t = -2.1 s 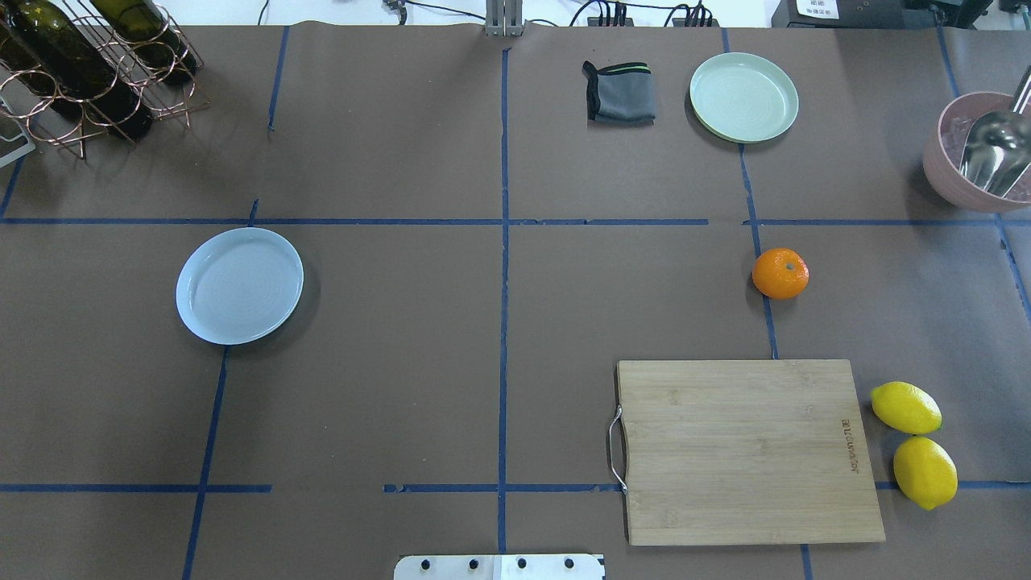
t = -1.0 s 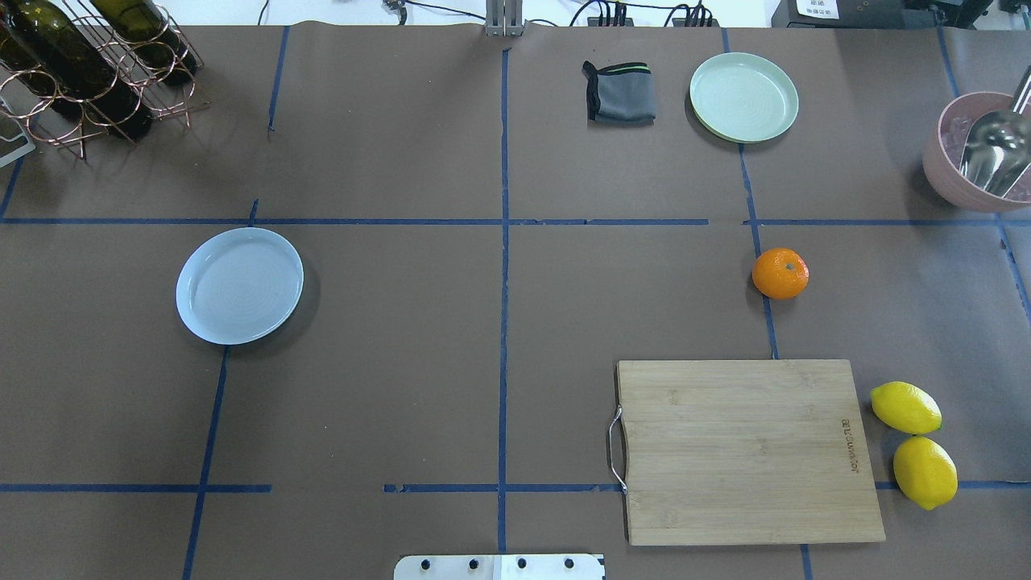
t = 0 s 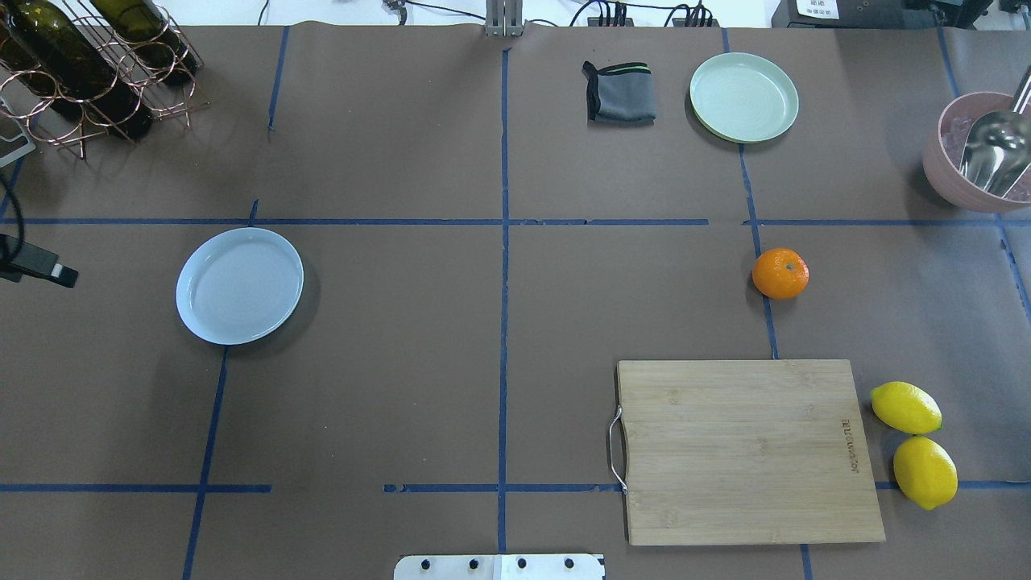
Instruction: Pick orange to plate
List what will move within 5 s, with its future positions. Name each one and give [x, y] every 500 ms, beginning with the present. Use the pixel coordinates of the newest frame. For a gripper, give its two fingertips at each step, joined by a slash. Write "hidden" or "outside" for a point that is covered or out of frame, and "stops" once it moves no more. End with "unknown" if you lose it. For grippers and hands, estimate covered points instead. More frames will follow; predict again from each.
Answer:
light blue plate: [240, 285] [240, 285] [240, 285] [240, 285] [257, 278] [298, 260] [439, 263] [523, 266] [525, 269] [516, 271] [511, 272]
robot's left gripper: [23, 276]/[72, 282] [122, 299]/[174, 300] [152, 295]/[203, 292] [164, 298]/[210, 297] [185, 299]/[201, 299] [231, 275]/[233, 275] [379, 278]/[381, 277] [473, 287]/[475, 286] [471, 290]/[472, 289] [463, 291]/[464, 290] [441, 297]/[465, 285]
robot's right gripper: outside outside outside outside outside outside outside outside outside outside [1026, 257]/outside

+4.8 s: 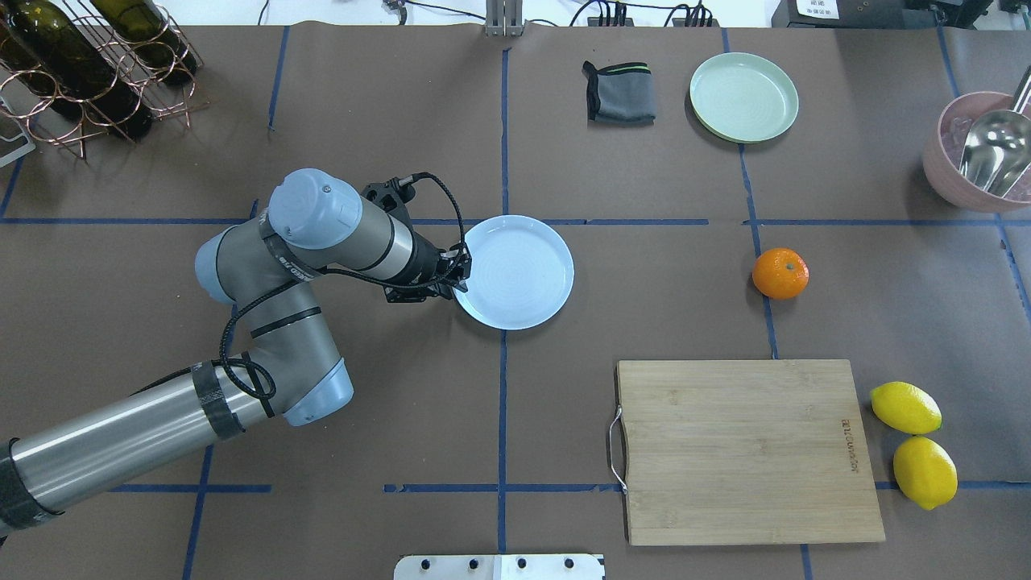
orange: [780, 274] [780, 274] [780, 274] [780, 274] [780, 274] [780, 274] [782, 274] [775, 271] [706, 258] [563, 247] [528, 252]
robot's left gripper: [454, 293]/[462, 289] [428, 302]/[466, 284] [419, 299]/[466, 276] [417, 295]/[465, 271] [417, 295]/[465, 271] [415, 296]/[463, 272] [416, 296]/[464, 272] [416, 296]/[464, 272] [418, 295]/[467, 270] [410, 295]/[459, 271] [401, 297]/[450, 272]
robot's right gripper: outside [961, 250]/[1015, 236] [849, 250]/[906, 245] [787, 262]/[844, 259] [768, 265]/[825, 261] [757, 266]/[813, 261] [756, 272]/[811, 267] [755, 273]/[803, 268] [678, 253]/[725, 254] [531, 234]/[579, 246] [505, 243]/[553, 254]

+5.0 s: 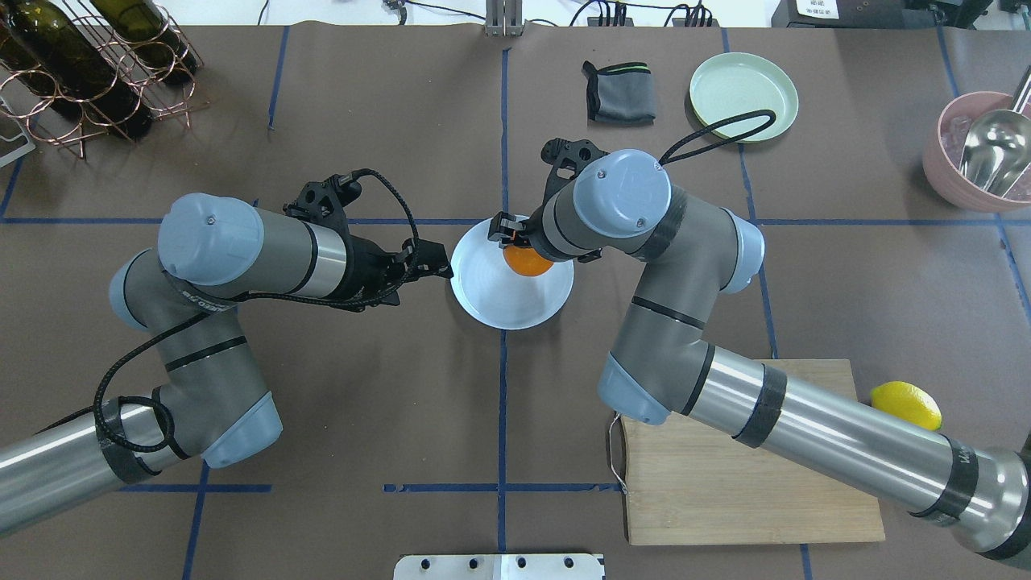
robot's left gripper: [401, 297]/[451, 272] [396, 299]/[445, 274] [394, 301]/[443, 276] [394, 300]/[443, 276] [391, 299]/[440, 275] [376, 304]/[425, 280] [324, 302]/[374, 290] [149, 275]/[203, 279] outside outside outside
robot's right gripper: [506, 242]/[554, 253] [501, 253]/[548, 262] [500, 256]/[546, 265] [493, 260]/[544, 270] [487, 258]/[543, 268] [524, 241]/[582, 254] [706, 205]/[763, 219] [921, 202]/[976, 199] outside outside outside

